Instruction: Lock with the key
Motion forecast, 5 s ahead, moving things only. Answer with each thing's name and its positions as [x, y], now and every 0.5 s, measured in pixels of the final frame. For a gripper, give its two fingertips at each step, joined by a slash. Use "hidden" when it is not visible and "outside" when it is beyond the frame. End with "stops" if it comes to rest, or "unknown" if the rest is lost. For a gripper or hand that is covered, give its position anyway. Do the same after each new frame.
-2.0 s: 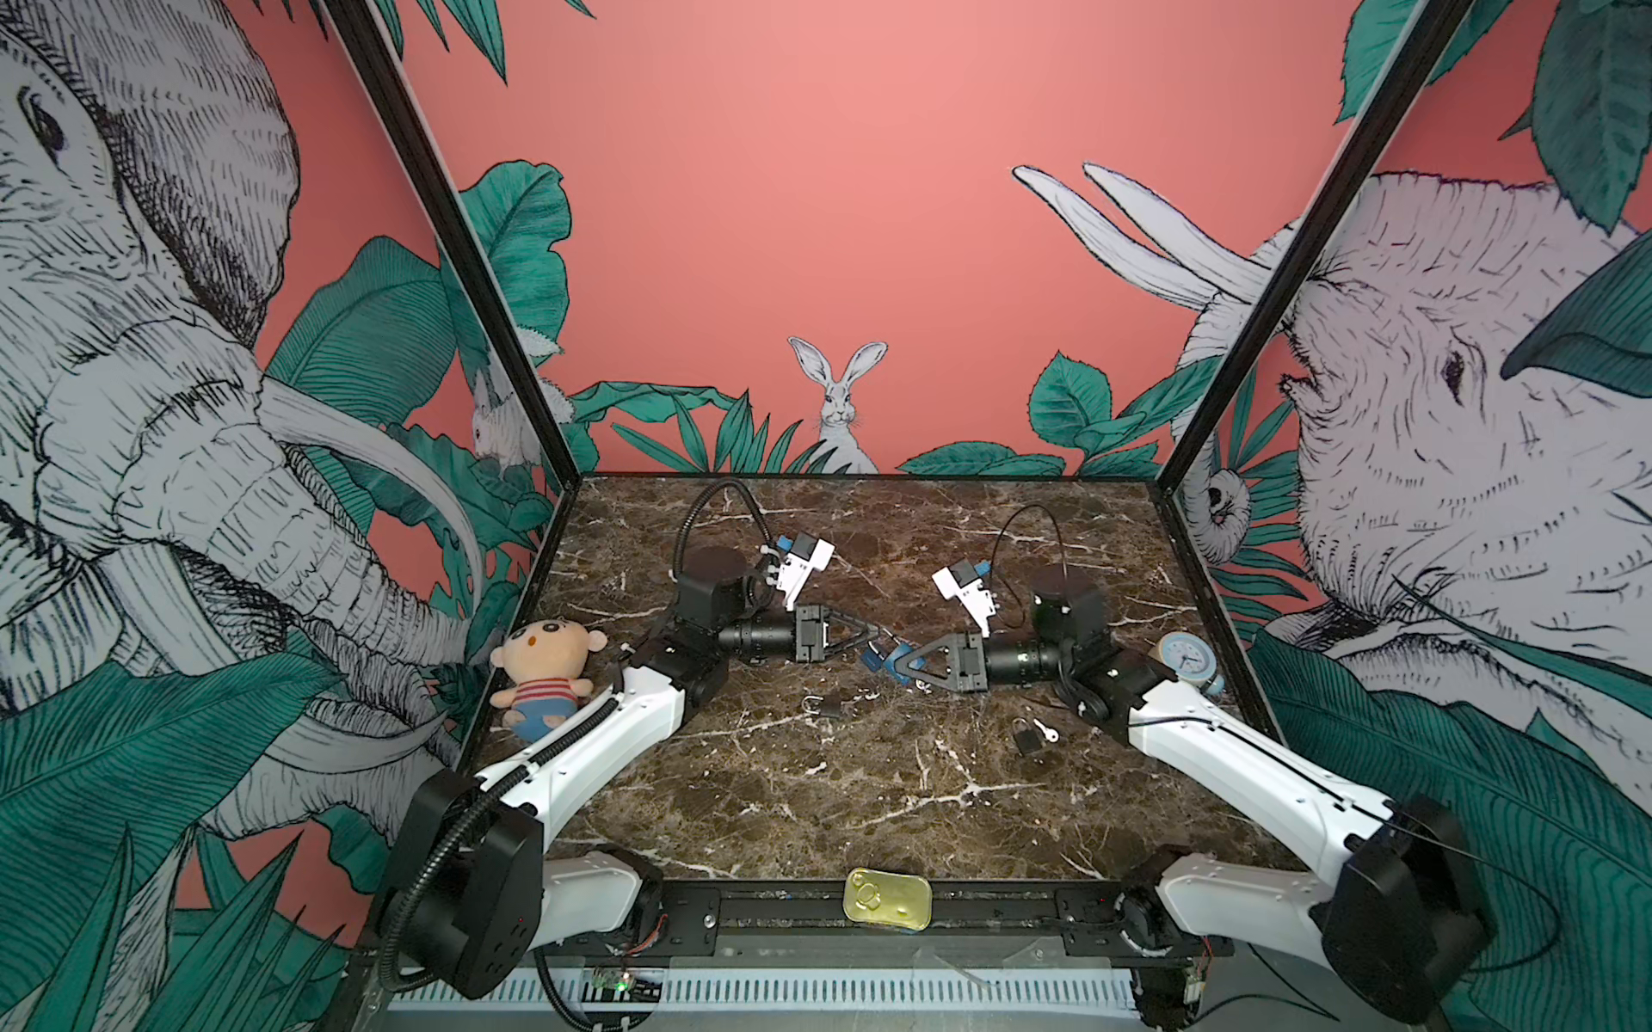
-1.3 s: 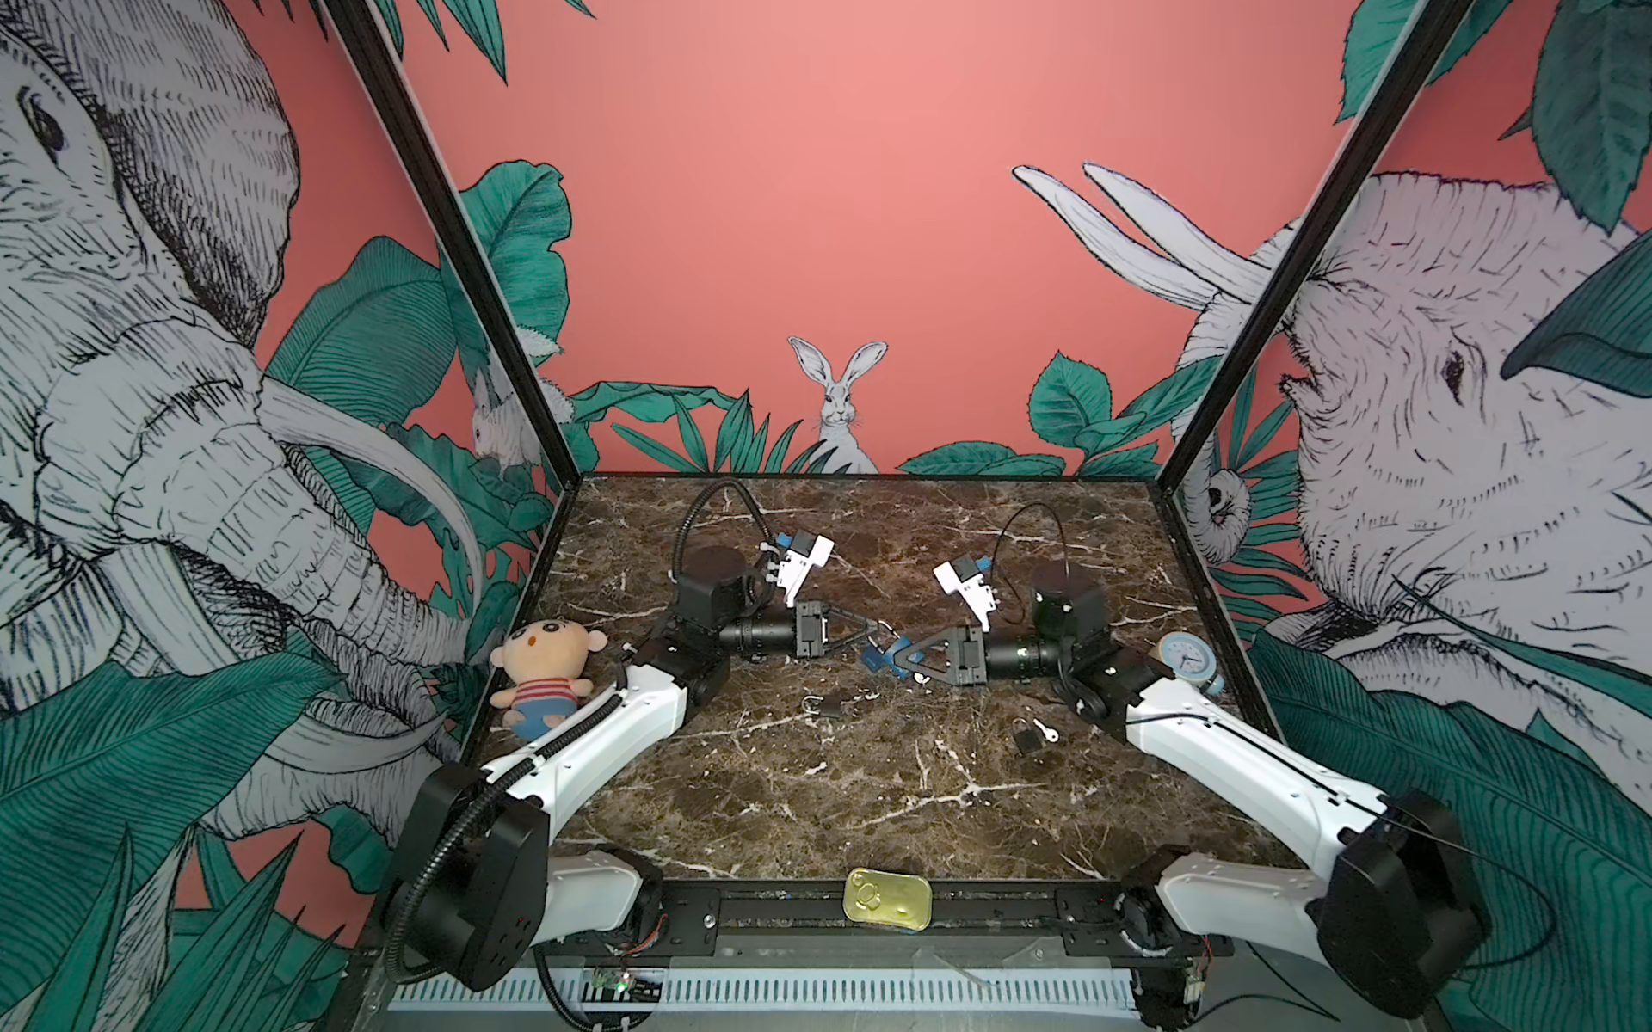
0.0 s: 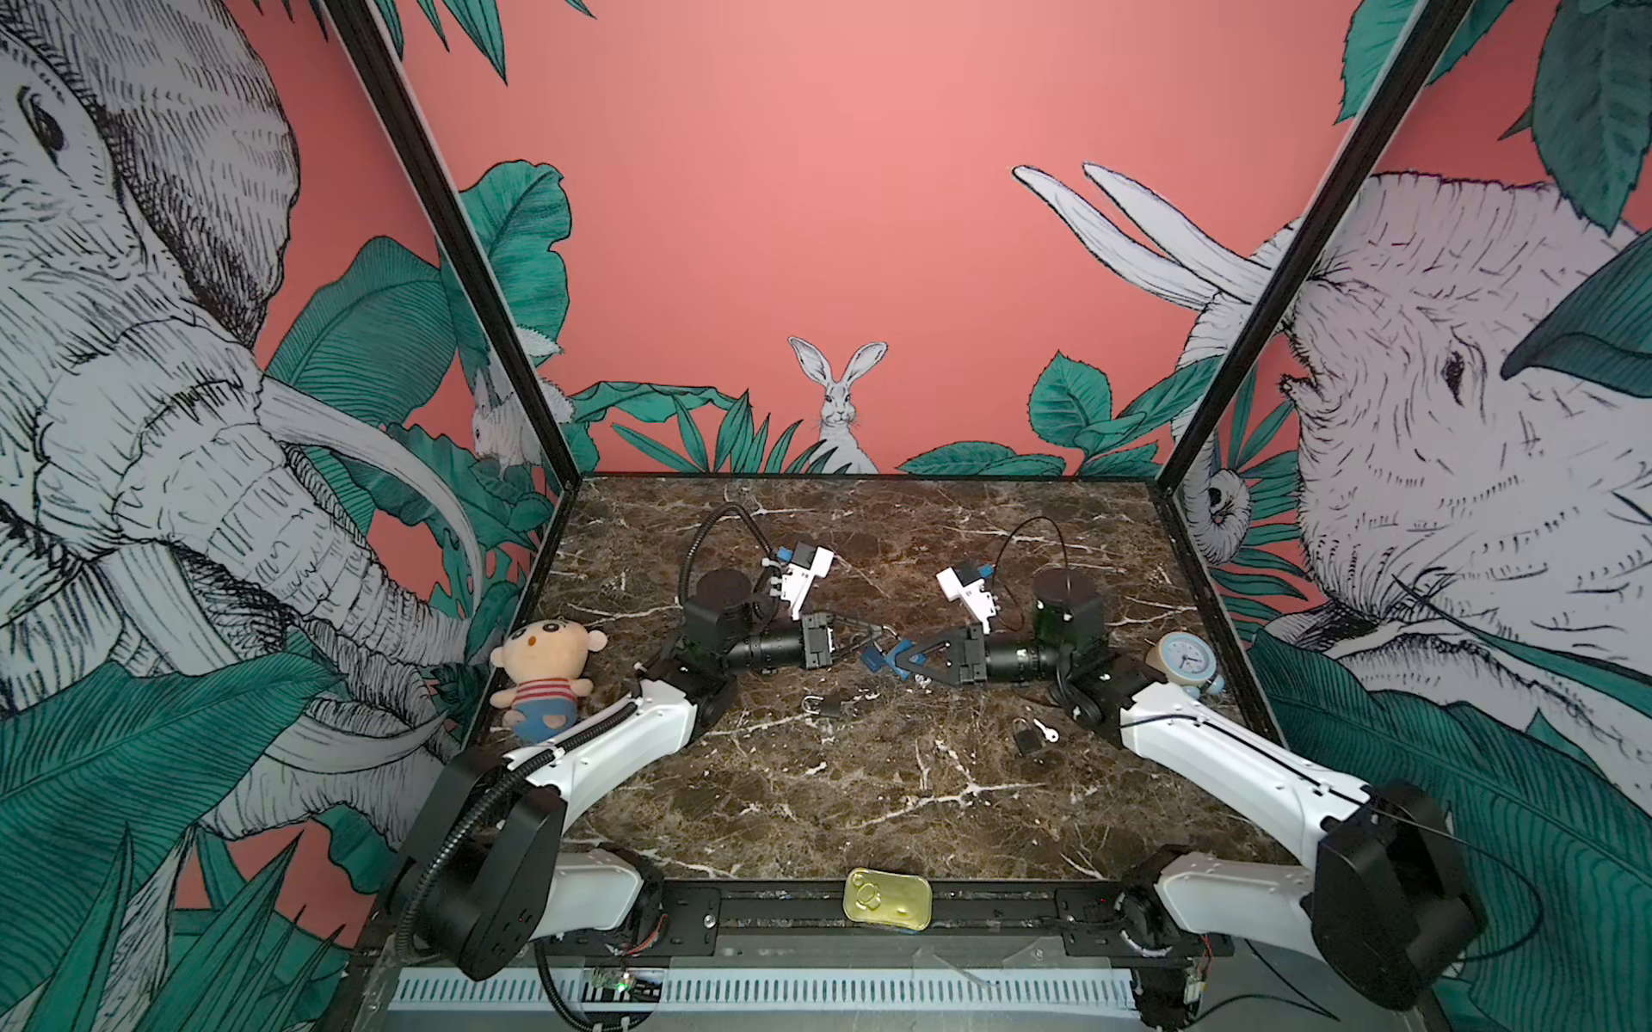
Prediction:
blue padlock: [901, 653] [897, 662] [892, 661] [886, 650] [883, 645] [879, 638] [875, 630] [875, 630] [854, 617] [840, 609] [894, 611]
robot's left gripper: [884, 636]/[884, 636] [881, 648]/[881, 648] [876, 649]/[877, 649] [871, 630]/[873, 629] [876, 632]/[878, 631] [878, 627]/[878, 627] [866, 613]/[866, 612] [865, 612]/[866, 612] [841, 600]/[841, 599] [827, 596]/[827, 596] [890, 606]/[891, 606]
robot's right gripper: [903, 669]/[903, 670] [895, 674]/[895, 675] [891, 677]/[891, 678] [888, 666]/[888, 666] [888, 665]/[888, 664] [888, 662]/[888, 662] [893, 666]/[894, 667] [897, 666]/[897, 666] [898, 672]/[898, 672] [916, 675]/[916, 675] [969, 646]/[969, 646]

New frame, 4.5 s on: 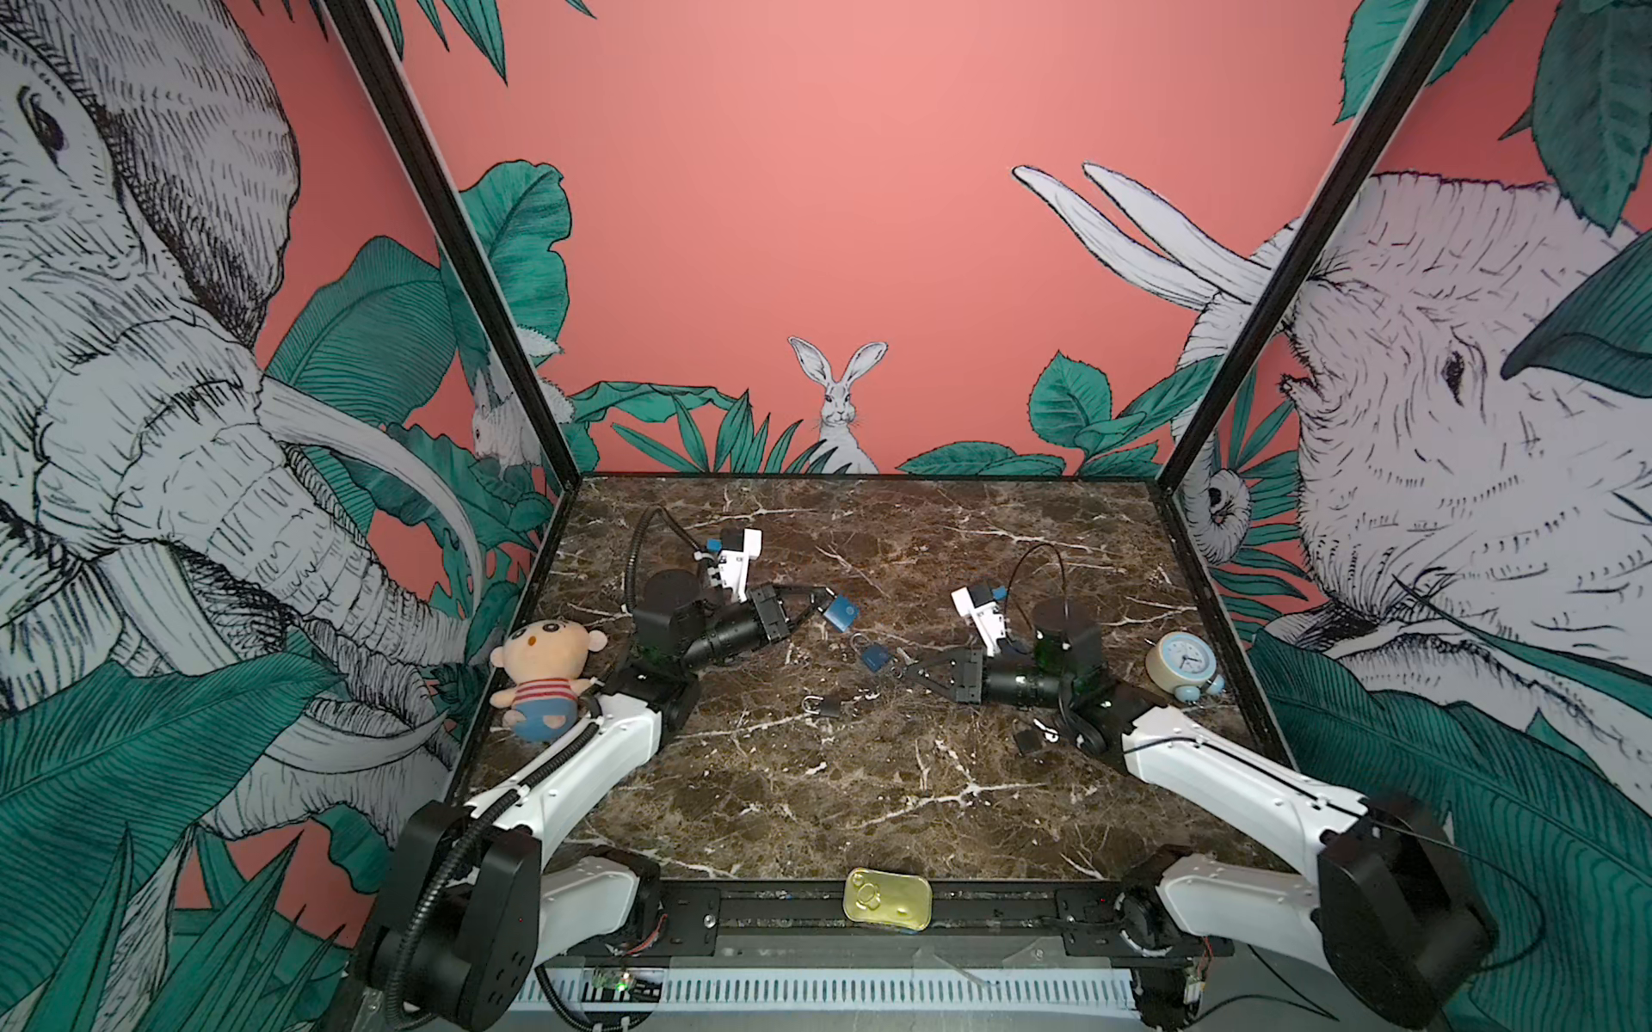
blue padlock: [836, 609] [890, 610] [933, 610] [943, 610] [938, 618] [936, 621] [934, 622] [934, 622] [934, 622] [934, 622] hidden
robot's left gripper: [826, 595]/[827, 594] [886, 608]/[887, 607] [936, 595]/[937, 595] [946, 595]/[947, 594] [939, 603]/[943, 602] [923, 606]/[932, 602] [898, 592]/[907, 588] [891, 574]/[900, 569] [887, 575]/[896, 569] [883, 578]/[892, 572] [849, 597]/[859, 594]
robot's right gripper: [913, 677]/[913, 677] [967, 647]/[967, 647] [978, 629]/[978, 629] [973, 621]/[973, 621] [971, 615]/[971, 615] [968, 618]/[968, 618] [953, 615]/[953, 615] [944, 610]/[945, 611] [942, 607]/[948, 610] [945, 608]/[953, 611] [919, 630]/[928, 631]

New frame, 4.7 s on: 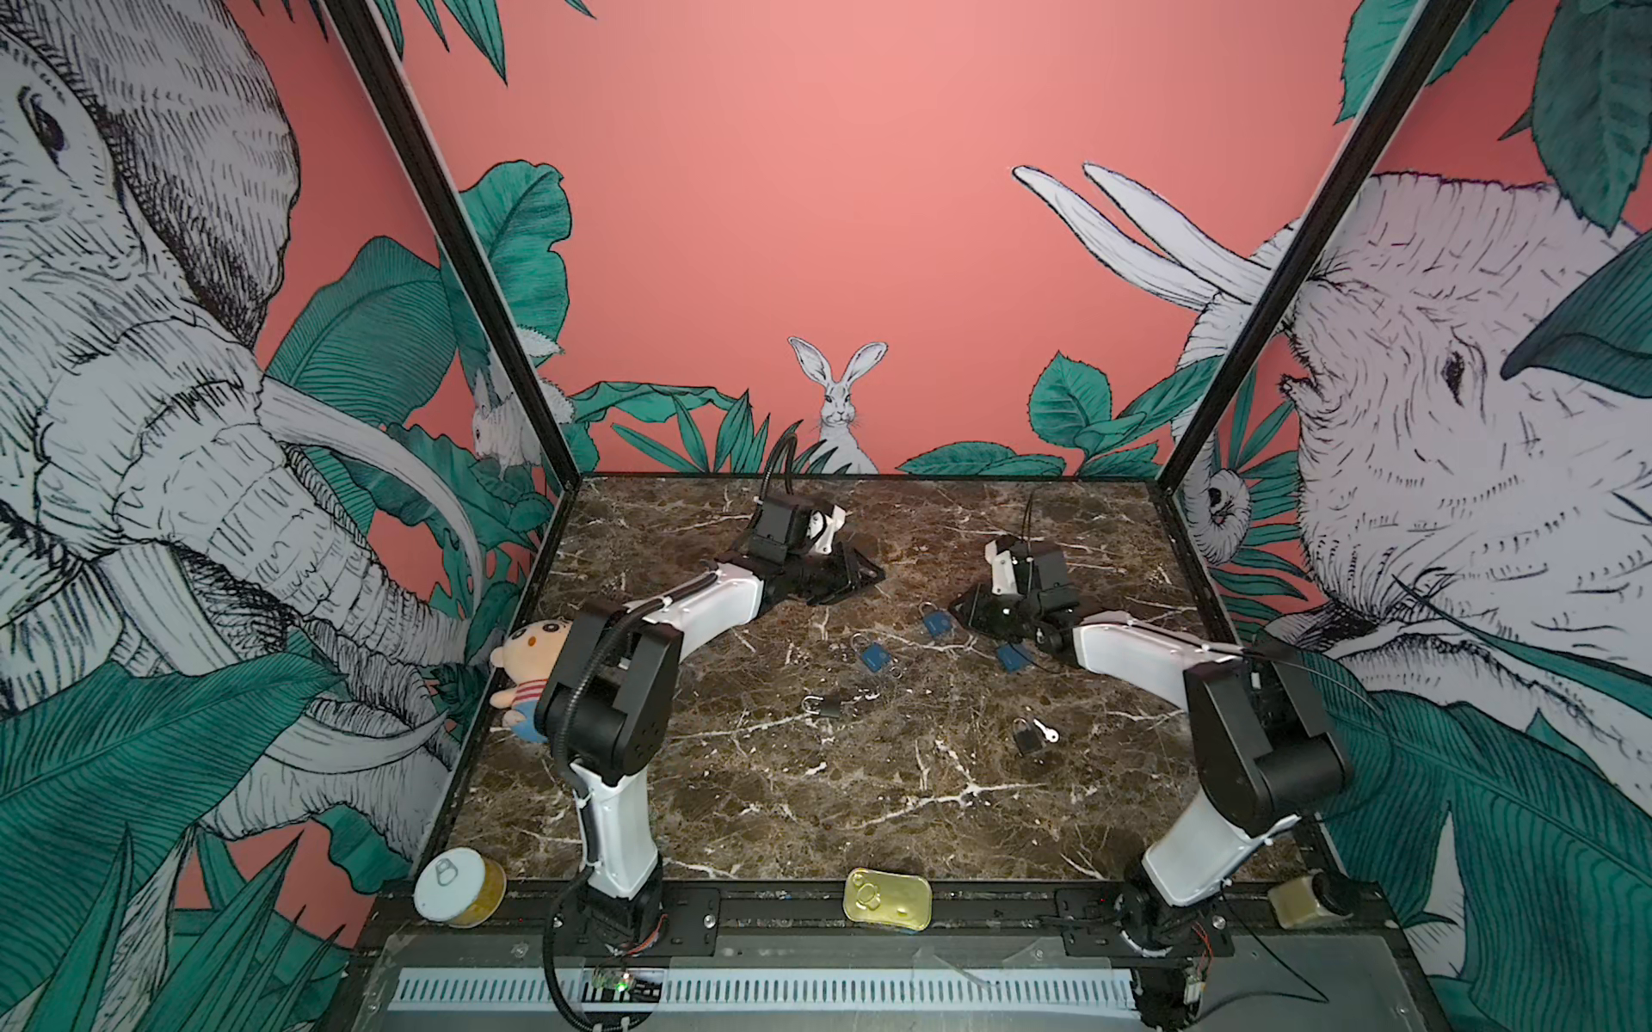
robot's left gripper: [874, 580]/[883, 575] [816, 625]/[827, 621] [781, 624]/[792, 619] [775, 626]/[785, 620] [774, 628]/[785, 622] [774, 628]/[785, 622] [774, 629]/[785, 623] [780, 634]/[790, 628] [835, 630]/[846, 627] [842, 627]/[853, 623] [850, 634]/[859, 631]
robot's right gripper: [947, 604]/[955, 607] [898, 654]/[911, 651] [867, 655]/[887, 645] [861, 660]/[885, 645] [856, 662]/[880, 647] stops

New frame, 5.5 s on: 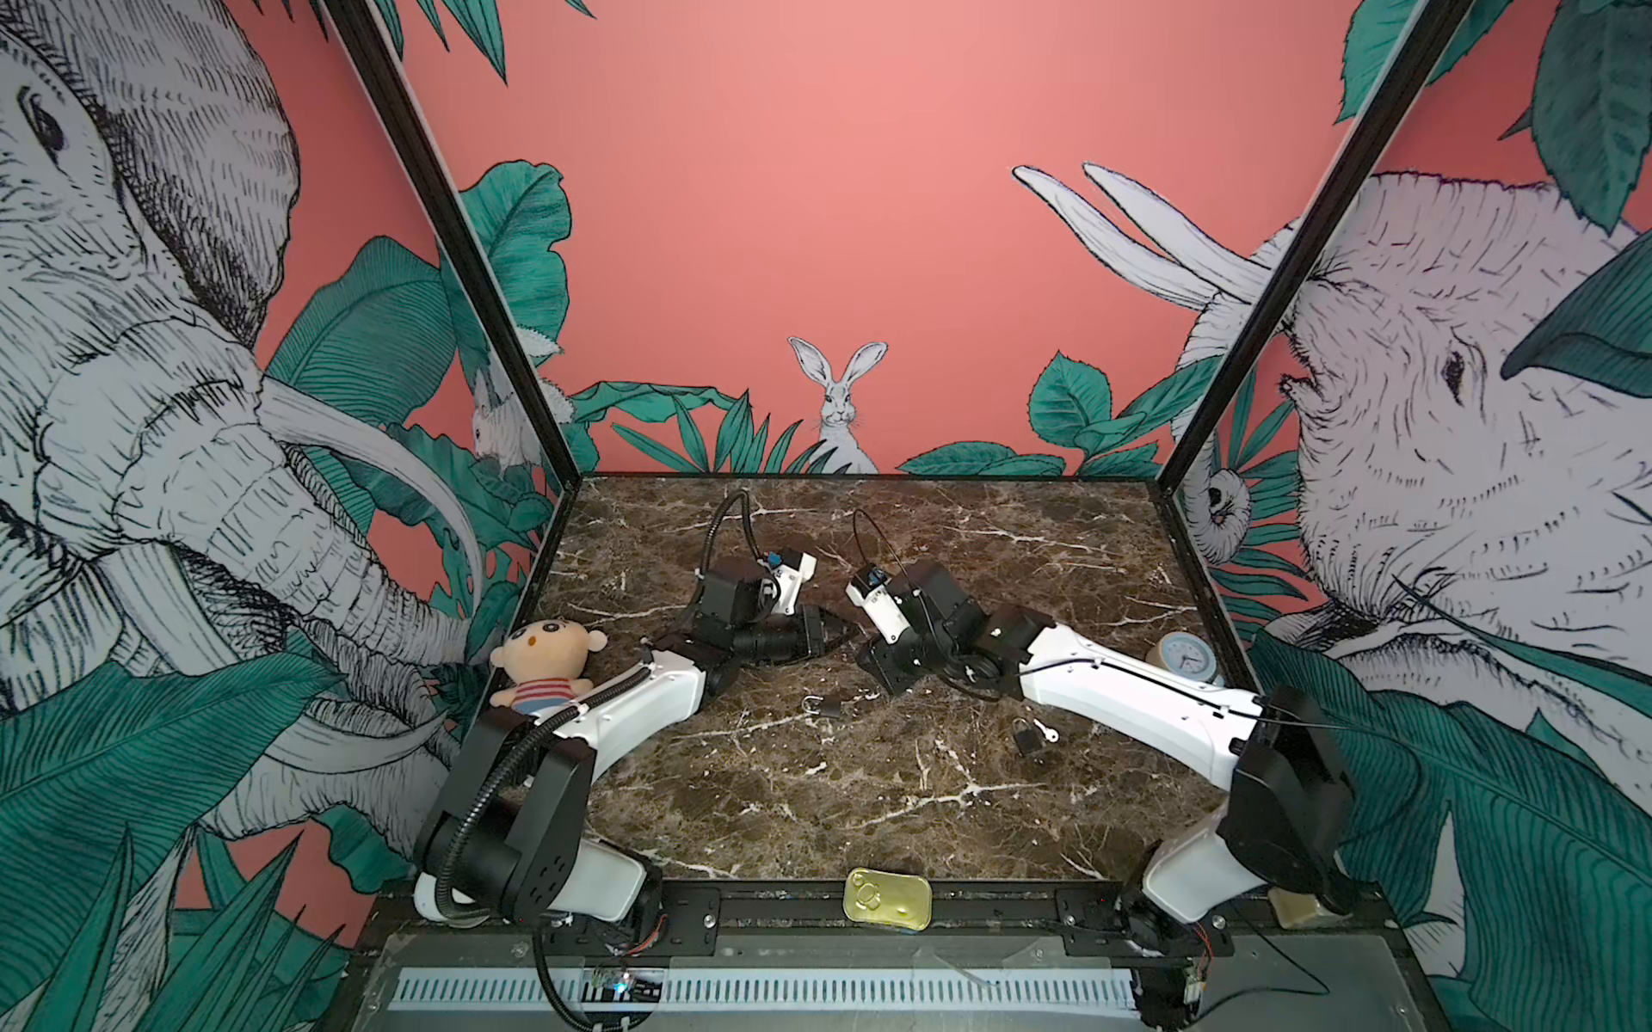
robot's right gripper: [856, 660]/[871, 649] [858, 657]/[873, 646] [884, 653]/[904, 643] [884, 656]/[904, 645] [873, 638]/[886, 630] [865, 631]/[875, 625] [861, 634]/[865, 631] [866, 636]/[870, 634] [887, 639]/[890, 638] [883, 652]/[884, 651] [881, 654]/[883, 653]

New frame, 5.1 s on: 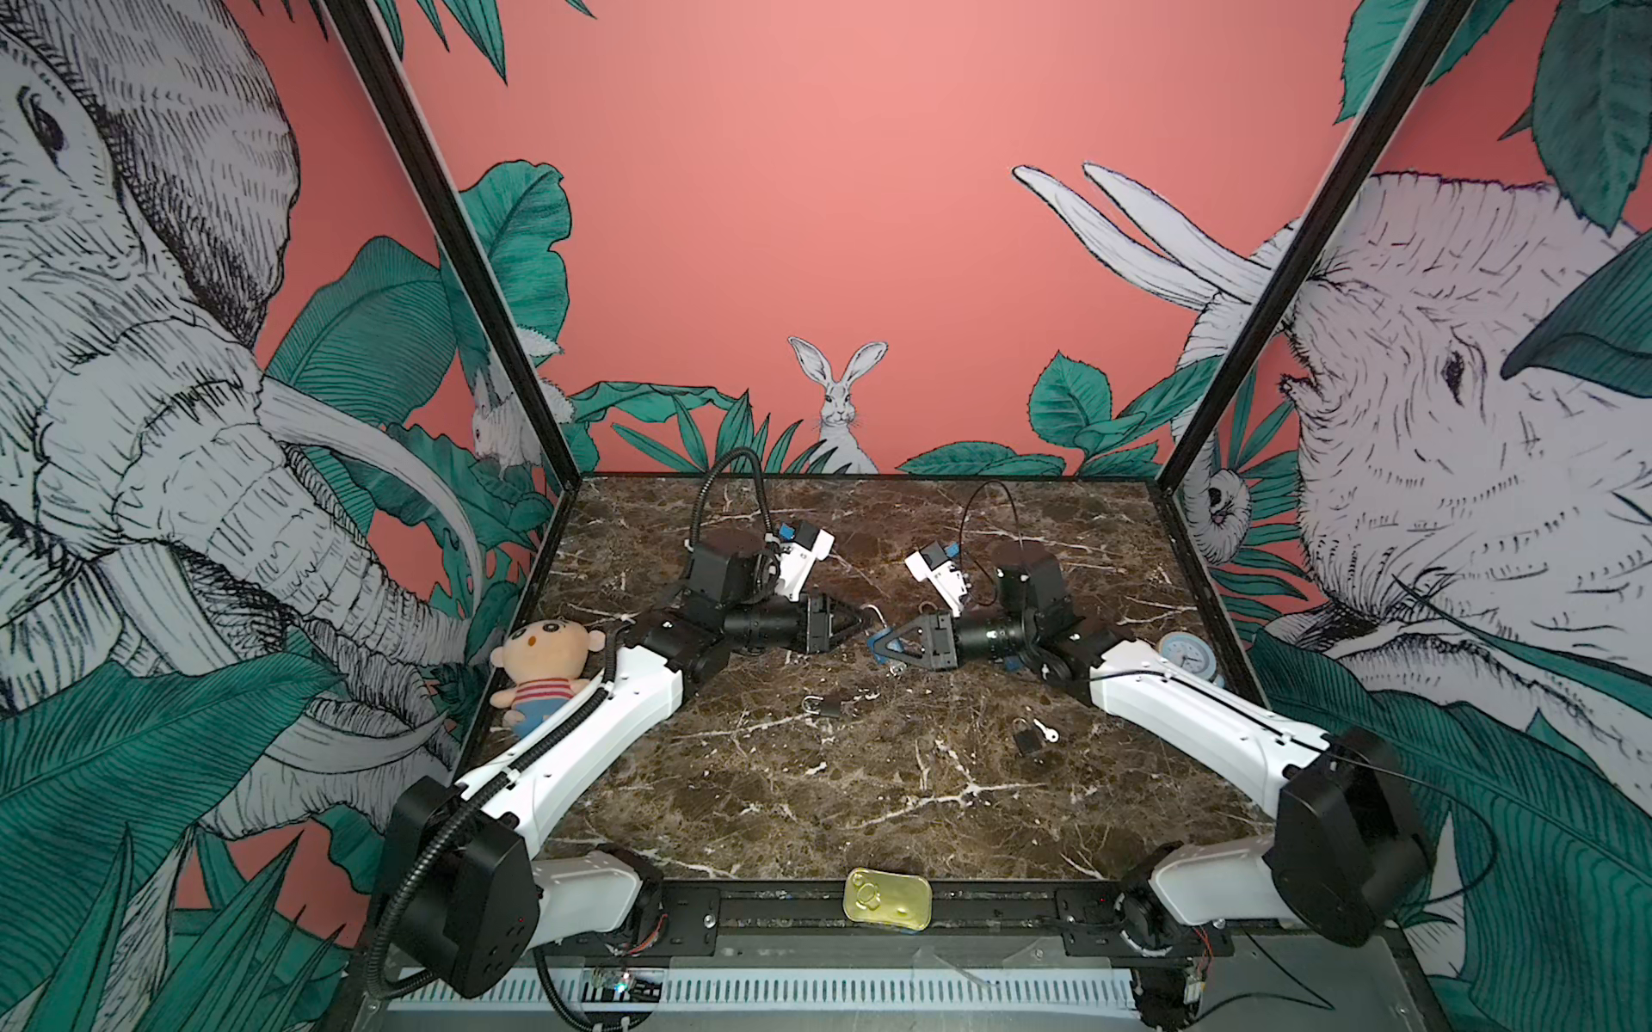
robot's left gripper: [857, 618]/[870, 620] [852, 614]/[864, 615] [860, 613]/[867, 614] [866, 612]/[867, 612] [865, 616]/[866, 616] [866, 618]/[867, 619] [860, 629]/[861, 630] [862, 638]/[862, 638] [864, 650]/[865, 650] [866, 652]/[867, 652] [855, 642]/[856, 642]

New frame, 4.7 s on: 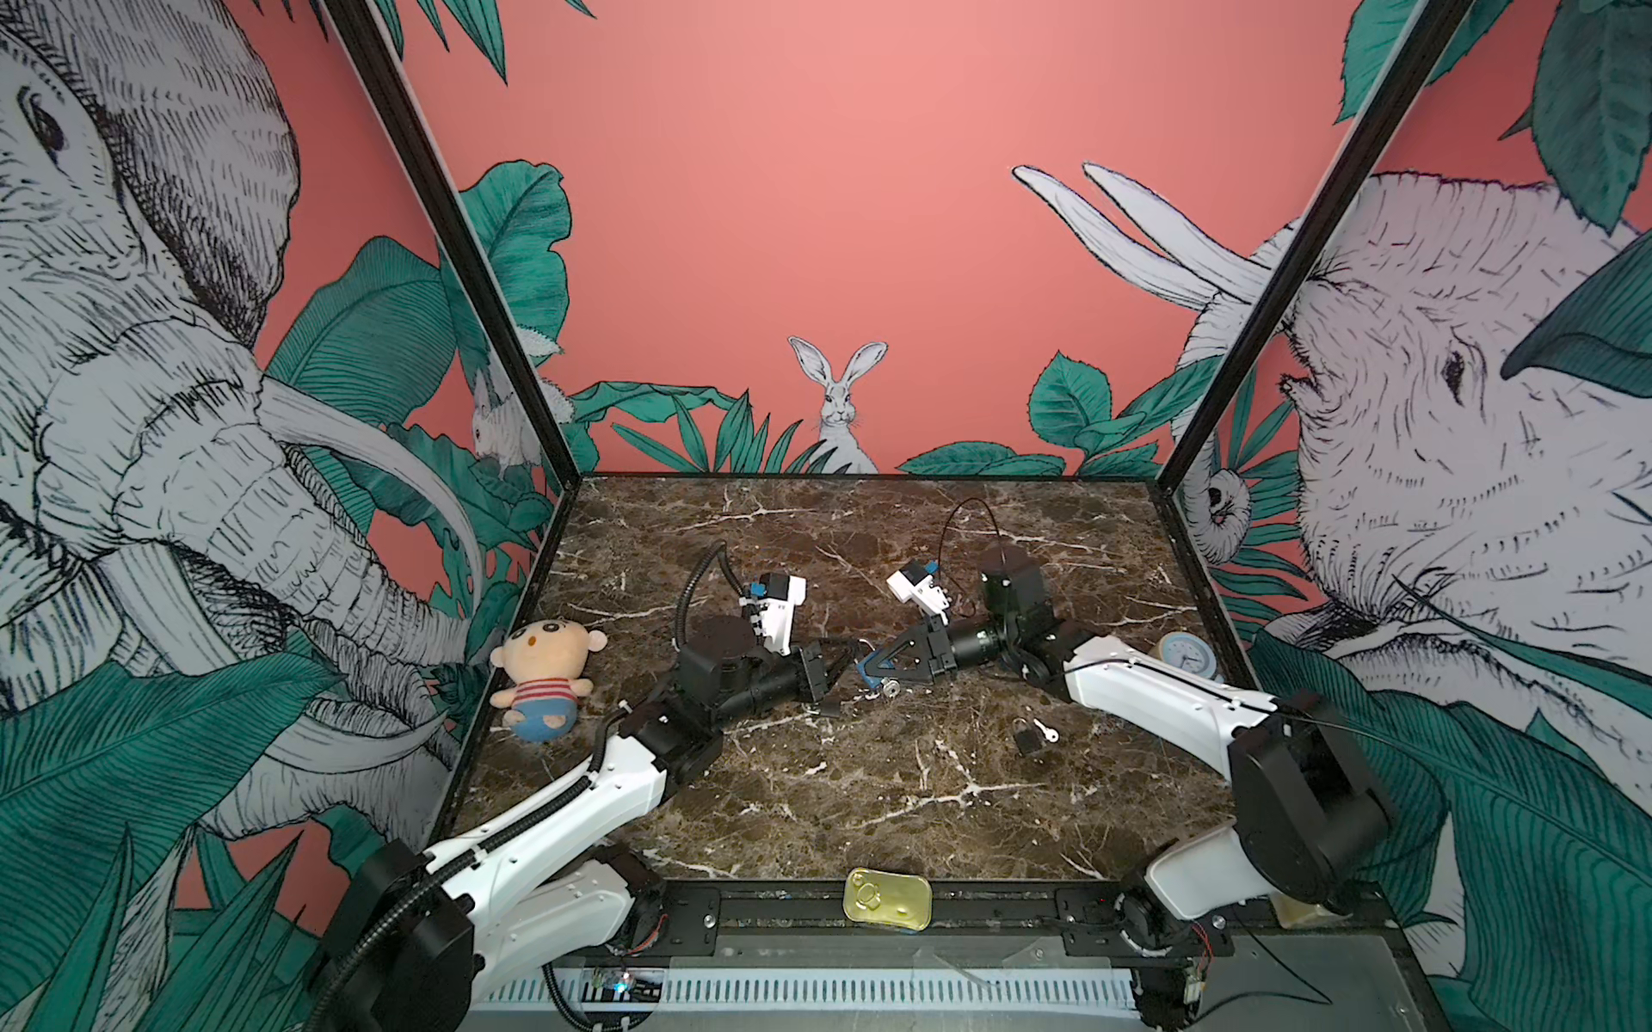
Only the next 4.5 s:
blue padlock: [870, 666] [866, 661] [861, 657] [857, 649] [853, 637] [848, 626] [847, 619] [845, 612] [831, 590] [846, 624]
small silver key: [888, 686] [883, 683] [877, 680] [873, 672] [870, 661] [866, 649] [865, 642] [862, 635] [854, 624] hidden
robot's left gripper: [863, 653]/[864, 653] [852, 638]/[855, 637] [852, 639]/[857, 639] [854, 638]/[854, 638] [832, 619]/[833, 618] [833, 605]/[833, 605] [835, 601]/[835, 601] [828, 589]/[829, 589] [804, 560]/[804, 560] [812, 582]/[812, 582]
robot's right gripper: [873, 675]/[873, 676] [867, 669]/[867, 669] [864, 668]/[864, 668] [862, 669]/[862, 669] [869, 655]/[873, 653] [869, 652]/[872, 651] [867, 650]/[868, 650] [864, 643]/[864, 643] [866, 654]/[866, 654] [898, 652]/[898, 652]

